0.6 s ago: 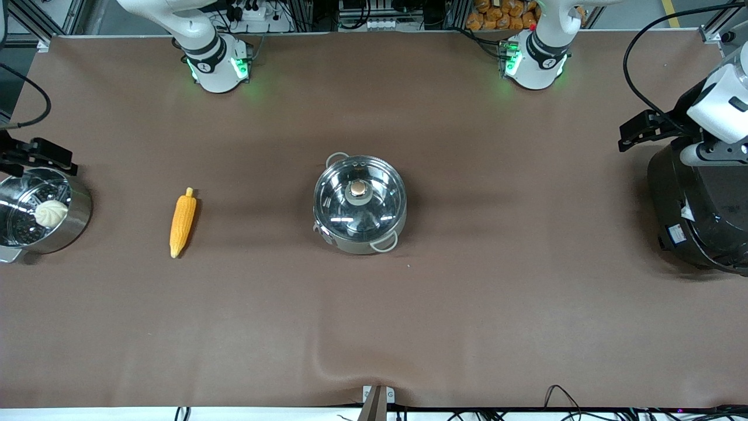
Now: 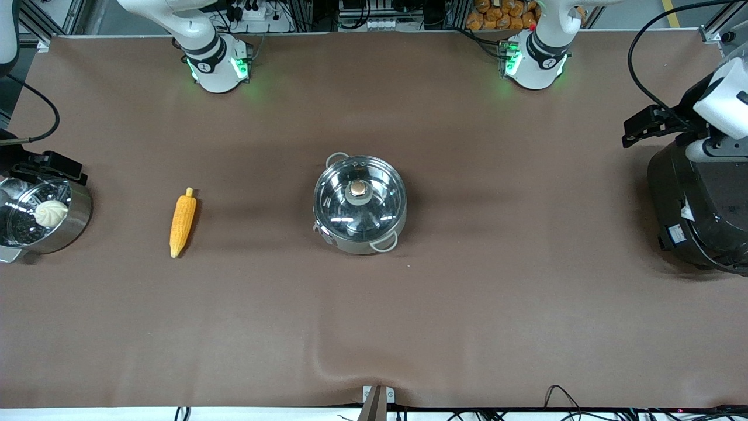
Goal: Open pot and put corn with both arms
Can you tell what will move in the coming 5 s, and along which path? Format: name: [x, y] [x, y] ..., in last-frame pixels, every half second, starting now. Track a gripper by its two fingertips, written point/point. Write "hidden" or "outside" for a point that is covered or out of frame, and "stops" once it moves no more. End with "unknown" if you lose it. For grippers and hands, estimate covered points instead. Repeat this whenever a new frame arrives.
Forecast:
yellow corn cob: [182, 222] [182, 222] [182, 222] [182, 222] [182, 222] [182, 222] [182, 222] [184, 223] [193, 222] [208, 219] [224, 216]
glass pot lid with knob: [360, 196] [360, 196] [360, 196] [360, 196] [360, 196] [360, 196] [360, 196] [363, 196] [401, 199] [471, 203] [542, 208]
robot's left gripper: [626, 144]/[675, 143] [601, 149]/[648, 148] [434, 168]/[474, 157] [359, 182]/[392, 168] [348, 195]/[377, 180] [346, 195]/[372, 182] [348, 196]/[372, 184] [350, 196]/[366, 188] [371, 183]/[389, 174] [490, 195]/[511, 185] [581, 209]/[601, 204]
robot's right gripper: [37, 179]/[83, 180] [37, 178]/[83, 180] [40, 178]/[85, 180] [86, 216]/[124, 218] [130, 238]/[164, 240] [150, 238]/[181, 239] [160, 232]/[190, 233] [169, 228]/[196, 229] [178, 230]/[191, 230] [182, 231]/[193, 231] [192, 228]/[203, 229]

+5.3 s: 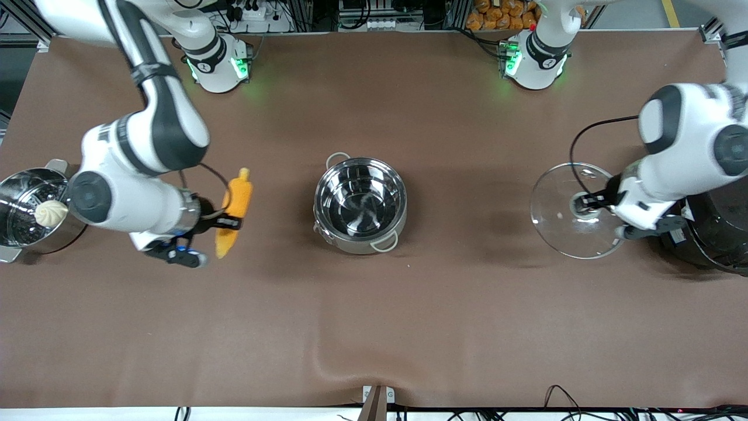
yellow corn cob: [233, 214] [290, 194] [331, 191] [355, 197] [357, 200] stops
glass pot lid with knob: [580, 210] [556, 210] [545, 211] stops
robot's left gripper: [579, 209]/[597, 205] [547, 207]/[563, 203] [542, 209]/[557, 205] [570, 225]/[599, 217] [613, 210]/[648, 199] [634, 181]/[674, 174] [644, 167]/[687, 162] [621, 158]/[667, 156] [631, 151]/[680, 149] [637, 143]/[688, 142] [634, 142]/[684, 141]
robot's right gripper: [227, 220]/[239, 223] [289, 196]/[301, 200] [333, 194]/[344, 199] [344, 207]/[354, 213] [339, 205]/[360, 217] [335, 204]/[363, 222] [237, 175]/[269, 196] [91, 149]/[134, 155] outside/[49, 144] [13, 153]/[66, 152] [24, 146]/[74, 146]

